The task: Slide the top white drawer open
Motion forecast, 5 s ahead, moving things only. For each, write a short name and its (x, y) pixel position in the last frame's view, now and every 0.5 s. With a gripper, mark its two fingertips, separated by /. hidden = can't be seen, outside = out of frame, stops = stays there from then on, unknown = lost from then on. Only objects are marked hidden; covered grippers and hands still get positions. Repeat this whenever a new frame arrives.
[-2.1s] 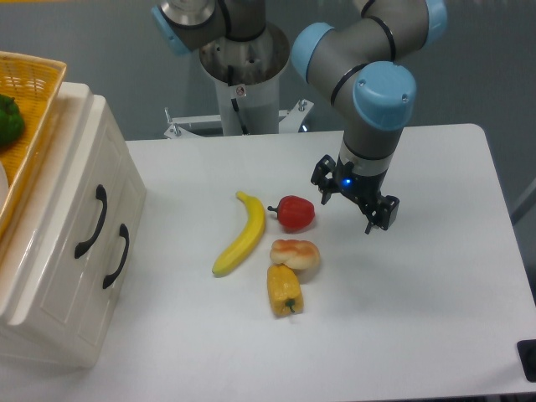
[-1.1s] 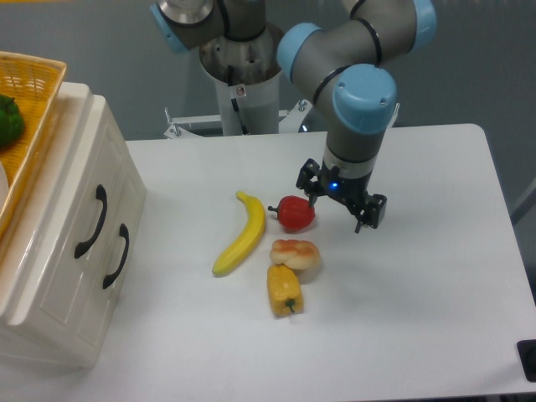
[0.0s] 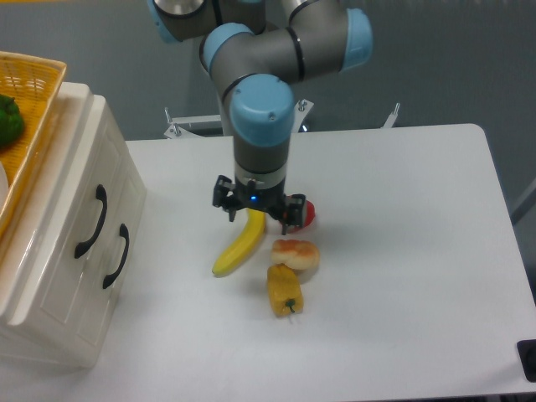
gripper: (283, 228)/(235, 217) (257, 229)/(209, 220) (245, 223)/(196, 218) (220, 224)/(169, 219) (184, 224)/(131, 220) (173, 224)/(120, 219) (159, 225)/(107, 217) (155, 227)/(102, 219) (153, 225)/(101, 217) stops

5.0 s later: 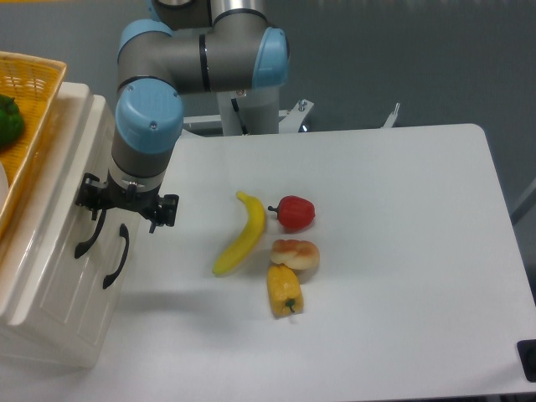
white drawer with black handle: (65, 218) (65, 218) (65, 218) (68, 218) (74, 219) (79, 219) (86, 220) (92, 220) (99, 221) (103, 222) (105, 222)
gripper: (151, 227)/(99, 215) (148, 230)/(97, 218) (148, 229)/(97, 218) (155, 230)/(104, 219) (163, 230)/(113, 219) (177, 231)/(126, 221) (191, 232)/(141, 221) (211, 233)/(160, 224) (222, 234)/(172, 225) (230, 234)/(180, 226) (236, 234)/(185, 227)

